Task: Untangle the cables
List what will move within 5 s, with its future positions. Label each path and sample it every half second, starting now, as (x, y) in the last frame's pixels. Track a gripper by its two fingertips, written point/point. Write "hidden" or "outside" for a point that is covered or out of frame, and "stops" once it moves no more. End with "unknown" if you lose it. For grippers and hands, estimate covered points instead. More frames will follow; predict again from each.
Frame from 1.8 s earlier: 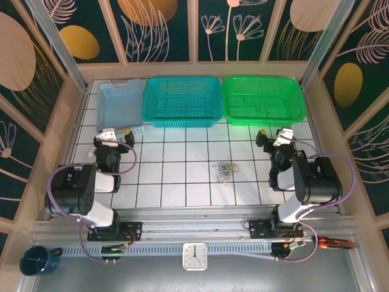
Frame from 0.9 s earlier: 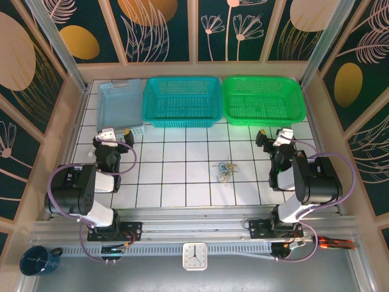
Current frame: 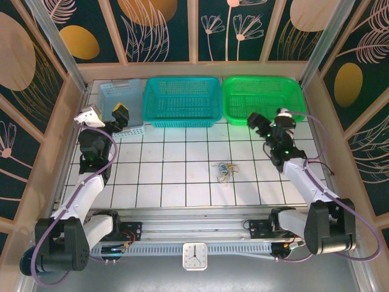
tangled cable bundle: (226, 171) (226, 171) (220, 169) (216, 166) stops
yellow cable: (227, 170) (227, 170) (222, 167) (217, 163) (213, 161) (213, 161) hidden hidden hidden hidden hidden
white cable: (225, 172) (225, 172) (220, 169) (217, 166) (215, 164) (215, 164) (215, 164) (215, 164) hidden hidden hidden
robot's left gripper: (100, 109)/(120, 104) (144, 138)/(159, 133) (152, 138)/(168, 133) (155, 140)/(171, 135) (165, 141)/(179, 137) (179, 153)/(192, 149) (180, 152)/(192, 148) (158, 146)/(169, 138) (151, 147)/(162, 137) stops
robot's right gripper: (253, 116)/(269, 125) (226, 152)/(243, 159) (218, 163)/(234, 171) (201, 143)/(214, 150) (215, 144)/(231, 148) (214, 153)/(227, 154) (213, 157)/(224, 157) (195, 158)/(201, 156) (193, 161)/(198, 159) (197, 163)/(201, 161) (198, 163)/(201, 161)

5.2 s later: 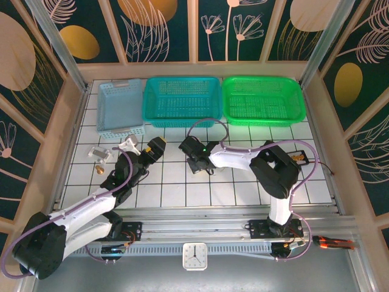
tangled cable bundle: (215, 163) (215, 163) (208, 163) (204, 160) (201, 156) (199, 154) (198, 158) stops
yellow cable: hidden hidden (204, 158) (203, 155) (201, 148) (199, 145) (193, 118) (223, 94) (254, 100) (256, 103) hidden
white cable: hidden (215, 164) (208, 163) (204, 160) (201, 157) (199, 155) stops
robot's left gripper: (152, 148)/(162, 138) (152, 148)/(163, 139) (154, 150)/(167, 143) (168, 145)/(182, 145) (181, 144)/(196, 146) (190, 138)/(204, 141) (191, 145)/(201, 147) (187, 144)/(200, 147) (184, 138)/(199, 141) (180, 134)/(194, 133) (180, 134)/(194, 133)
robot's right gripper: (200, 162)/(200, 162) (195, 154)/(195, 154) (193, 142)/(193, 142) (197, 122)/(197, 122) (194, 122)/(195, 122) (192, 123)/(192, 123) (195, 110)/(195, 110) (231, 80)/(231, 80) (259, 72)/(259, 73) (256, 85)/(256, 85) (252, 98)/(252, 98)

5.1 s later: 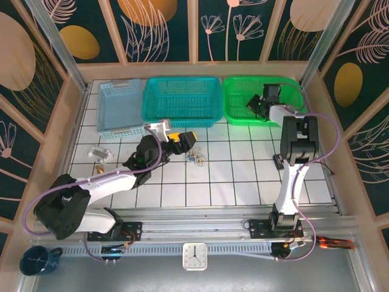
green plastic basket: (264, 100) (263, 111) stops
robot's left gripper: (180, 134)/(194, 133) (180, 135)/(194, 134) (180, 136)/(194, 135) (179, 137)/(193, 136) (178, 139)/(192, 137) (171, 143)/(185, 140) (167, 146)/(182, 141) stops
robot's right gripper: (251, 105)/(251, 105) (249, 119)/(250, 119) (252, 106)/(252, 106) (254, 95)/(258, 97) (251, 94)/(258, 100) (215, 118)/(224, 120) (207, 152)/(216, 153) (206, 159)/(212, 160) (206, 161)/(208, 162) (204, 156)/(204, 156) (199, 148)/(199, 148)

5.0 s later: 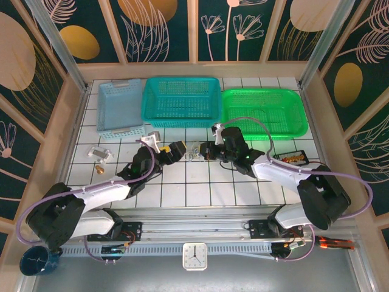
tangled cable bundle: (194, 153) (194, 153) (193, 155) (191, 158) (191, 159) (192, 159) (194, 160) (194, 160) (193, 159) (193, 156) (190, 145)
white cable: (194, 152) (194, 152) (193, 154) (191, 157) (191, 157) (192, 157) (193, 156) (193, 155) (193, 153) (194, 149) (193, 136)
robot's left gripper: (169, 148)/(183, 143) (169, 149)/(184, 144) (175, 148)/(187, 144) (180, 146)/(188, 142) (185, 146)/(188, 143) (186, 147)/(189, 145) (188, 143)/(188, 143) (191, 134)/(191, 134) (193, 132)/(193, 132) (194, 131)/(194, 131) (196, 108)/(196, 108)
robot's right gripper: (199, 148)/(200, 148) (199, 152)/(199, 152) (196, 150)/(196, 150) (195, 149)/(195, 149) (195, 150)/(196, 150) (196, 150)/(196, 150) (196, 149)/(200, 150) (203, 157)/(210, 156) (197, 158)/(205, 155) (191, 149)/(199, 147) (194, 147)/(198, 147)

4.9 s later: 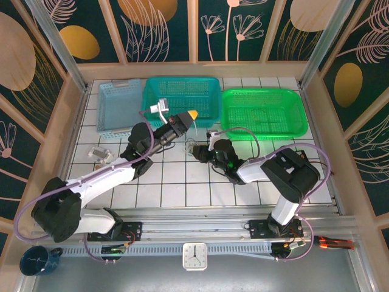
tangled cable bundle: (191, 147) (187, 136) (190, 146) (193, 157) (195, 163) stops
white cable: (193, 139) (190, 124) (191, 134) (193, 143) (194, 149) (194, 147) (198, 134) (201, 114) (198, 86) (158, 74) (135, 94)
robot's left gripper: (196, 113)/(196, 113) (193, 88)/(193, 88) (191, 96)/(191, 96) (193, 108)/(193, 108) (194, 109)/(194, 109) (195, 108)/(195, 108) (195, 90)/(195, 90) (191, 60)/(191, 60) (163, 18)/(163, 18) (118, 15)/(118, 15) (89, 44)/(89, 44)
robot's right gripper: (194, 147)/(198, 147) (195, 149)/(199, 149) (196, 150)/(203, 150) (204, 145)/(214, 145) (195, 147)/(205, 144) (189, 147)/(199, 144) (193, 146)/(198, 145) (196, 148)/(200, 148) (195, 150)/(201, 149) (187, 141)/(198, 140) (187, 137)/(198, 136)

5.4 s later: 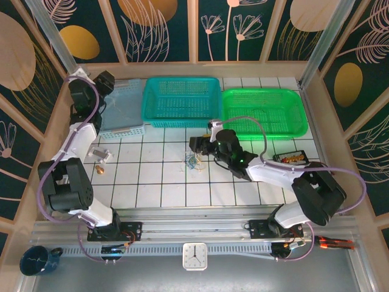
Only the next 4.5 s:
white cable: (117, 109) (118, 111) (111, 109) (109, 110) (107, 111) (107, 111) (107, 112) (109, 113) stops
robot's left gripper: (103, 77)/(108, 73) (102, 86)/(116, 75) (84, 94)/(100, 80) (78, 111)/(88, 97) (85, 114)/(92, 103) (89, 113)/(93, 108) (93, 108)/(93, 108) (110, 94)/(110, 94) (109, 114)/(116, 107) (102, 98)/(115, 85)
robot's right gripper: (191, 138)/(203, 137) (196, 141)/(208, 139) (197, 143)/(209, 141) (197, 142)/(209, 141) (199, 140)/(211, 138) (200, 141)/(212, 139) (200, 141)/(212, 138) (199, 141)/(211, 139) stops

